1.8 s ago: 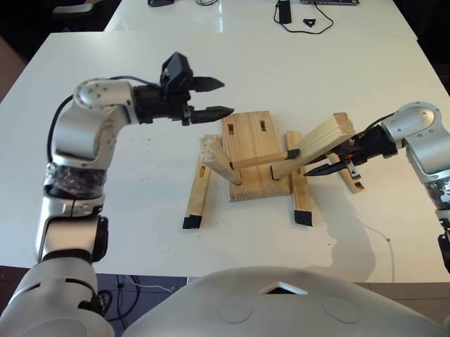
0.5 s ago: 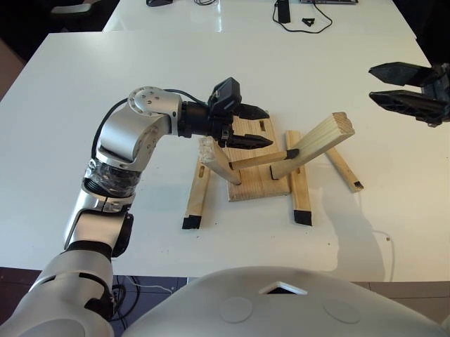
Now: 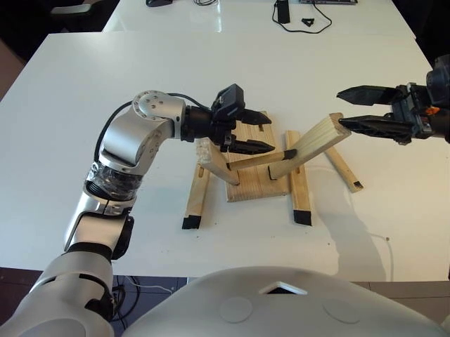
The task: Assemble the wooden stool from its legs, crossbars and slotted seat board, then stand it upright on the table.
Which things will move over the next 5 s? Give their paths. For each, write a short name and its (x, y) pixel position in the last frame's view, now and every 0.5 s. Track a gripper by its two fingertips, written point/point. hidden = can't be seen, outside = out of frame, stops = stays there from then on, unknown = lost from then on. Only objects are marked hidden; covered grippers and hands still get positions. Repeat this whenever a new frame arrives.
partly assembled wooden stool: (261, 154) (258, 154) (256, 153) (254, 154) (253, 154) (252, 154) (251, 154) (251, 152) (250, 151) stops
left gripper: (272, 122)/(275, 148) (273, 129)/(276, 154) (279, 127)/(283, 152) (280, 117)/(286, 141) (257, 103)/(266, 127) (219, 87)/(230, 112) (189, 84)/(201, 110) (191, 132)/(199, 156) (199, 161)/(205, 185) (207, 160)/(214, 185) (208, 154)/(214, 178)
right gripper: (336, 95)/(338, 121) (333, 94)/(333, 122) (325, 91)/(325, 119) (324, 90)/(324, 119) (323, 90)/(323, 118) (322, 89)/(322, 117) (322, 91)/(322, 117) (323, 103)/(323, 124) (322, 112)/(320, 130) (314, 119)/(311, 139) (308, 128)/(303, 149)

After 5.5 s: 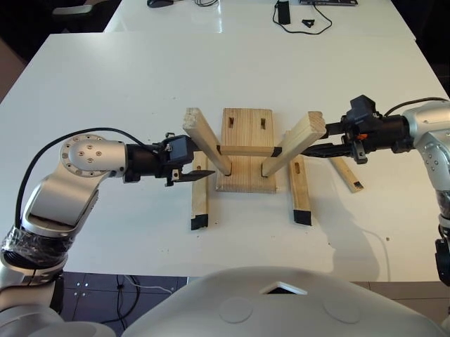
partly assembled wooden stool: (250, 147) (250, 147) (250, 147) (251, 146) (251, 145) (251, 145) (270, 150) (281, 155) (277, 157) (271, 157) (265, 162)
slotted wooden leg with black tip: (200, 182) (200, 182) (200, 182) (186, 178) (172, 174) (162, 167) stops
slotted wooden leg with black tip: (299, 178) (299, 178) (299, 178) (307, 174) (314, 169) (333, 165) (337, 164) stops
left gripper: (210, 147)/(216, 172) (214, 154)/(218, 177) (217, 160)/(221, 183) (209, 160)/(215, 183) (201, 159)/(209, 183) (178, 138)/(190, 158) (220, 130)/(232, 158) (242, 150)/(251, 177) (233, 149)/(238, 176) (218, 142)/(220, 168) (207, 138)/(207, 164)
right gripper: (304, 131)/(298, 152) (300, 134)/(295, 154) (295, 137)/(291, 156) (302, 146)/(299, 164) (308, 155)/(306, 171) (327, 153)/(325, 169) (317, 180)/(319, 198) (302, 191)/(305, 208) (298, 186)/(300, 202) (297, 179)/(297, 195) (298, 172)/(298, 188)

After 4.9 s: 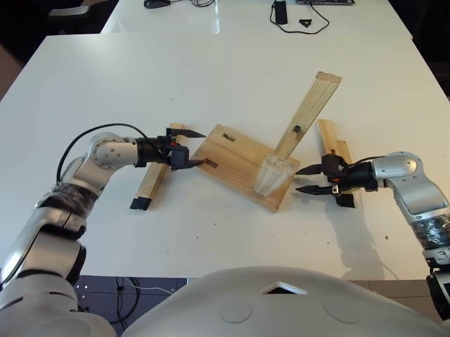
partly assembled wooden stool: (266, 158) (264, 180) (264, 188) (254, 176) (250, 153) (253, 144) stops
slotted wooden leg with black tip: (160, 165) (160, 165) (160, 165) (160, 165) (160, 165) (160, 165) (160, 165) (166, 165) (172, 166) stops
short wooden crossbar: (349, 166) (349, 166) (349, 166) (349, 166) (349, 166) (349, 166) (349, 166) (348, 167) (347, 168) (366, 118) (381, 40)
left gripper: (207, 136)/(205, 161) (210, 147)/(215, 175) (209, 143)/(215, 169) (209, 147)/(213, 171) (210, 147)/(218, 170) (180, 147)/(195, 165) (129, 152)/(152, 167) (140, 153)/(161, 168) (150, 153)/(171, 169) (151, 125)/(174, 145) (159, 65)/(192, 84)
right gripper: (295, 173)/(295, 189) (310, 168)/(310, 186) (302, 208)/(306, 228) (283, 199)/(284, 216) (280, 157)/(276, 171) (316, 145)/(307, 155) (371, 143)/(356, 149) (362, 151)/(349, 156) (354, 158)/(342, 164) (371, 114)/(358, 118) (389, 38)/(374, 40)

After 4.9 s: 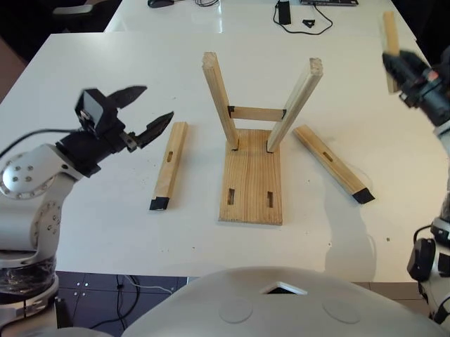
short wooden crossbar: (391, 52) (337, 11) (264, 55) (263, 79) (247, 101) (190, 140) (175, 144) (160, 147) (158, 150) (159, 153) (160, 156)
left gripper: (147, 87)/(174, 112) (210, 5)/(256, 13) (277, 30)/(299, 77) (284, 64)/(293, 93) (265, 88)/(271, 110) (202, 129)/(208, 147) (185, 134)/(190, 149) (167, 139)/(172, 152) (165, 143)/(170, 155) (167, 146)/(171, 159) (169, 150)/(172, 163)
right gripper: (399, 51)/(383, 53) (345, 9)/(332, 14) (274, 53)/(271, 84) (271, 75)/(269, 104) (267, 87)/(267, 118) (280, 97)/(280, 126) (284, 99)/(282, 126) (288, 101)/(284, 126) (288, 103)/(284, 127) (286, 105)/(282, 129) (285, 107)/(281, 131)

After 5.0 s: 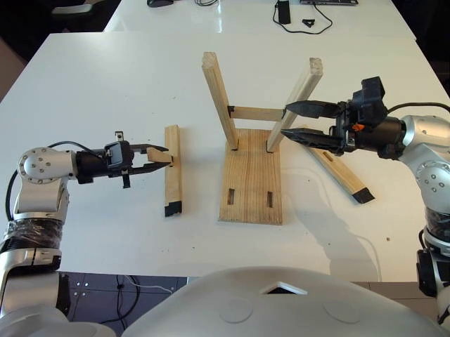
slotted wooden leg with black tip: (173, 171) (173, 178) (173, 185) (174, 191) (175, 194) (176, 197) (176, 190) stops
short wooden crossbar: (160, 156) (161, 161) (163, 167) (164, 171) (165, 174) (165, 176) (164, 170) (163, 168) (160, 169) stops
left gripper: (169, 150)/(172, 163) (171, 154)/(174, 167) (173, 159)/(175, 172) (174, 165)/(177, 178) (175, 172)/(179, 185) (176, 179)/(181, 192) (178, 157)/(186, 174) (176, 119)/(188, 139) (180, 86)/(194, 107) (177, 90)/(191, 110) (175, 100)/(190, 119)
right gripper: (285, 107)/(281, 131) (283, 113)/(279, 136) (282, 119)/(278, 142) (281, 122)/(278, 145) (281, 123)/(277, 145) (281, 124)/(277, 146) (281, 121)/(276, 144) (281, 118)/(277, 141) stops

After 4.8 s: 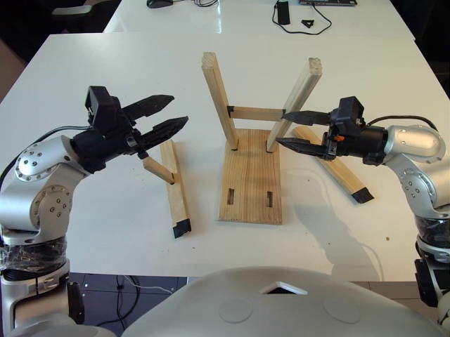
slotted wooden leg with black tip: (176, 188) (176, 188) (176, 188) (176, 188) (169, 187) (160, 185) (159, 184) (159, 184) (159, 184) (154, 144) (230, 88)
short wooden crossbar: (159, 169) (159, 169) (159, 169) (159, 169) (154, 169) (148, 168) (148, 165) (148, 165) (148, 165) (115, 126) (135, 69)
left gripper: (174, 98)/(188, 118) (177, 102)/(191, 121) (179, 107)/(194, 123) (206, 161)/(218, 181) (186, 178)/(195, 200) (153, 184)/(160, 205) (137, 155)/(152, 184) (146, 175)/(155, 200) (153, 173)/(160, 192) (144, 144)/(154, 162) (193, 107)/(208, 134)
right gripper: (282, 117)/(276, 139) (282, 116)/(277, 139) (283, 116)/(278, 139) (287, 114)/(281, 136) (285, 119)/(278, 140) (283, 126)/(275, 147) (285, 126)/(278, 147) (283, 125)/(276, 146) (280, 125)/(274, 146) (293, 112)/(287, 136) (286, 94)/(285, 134)

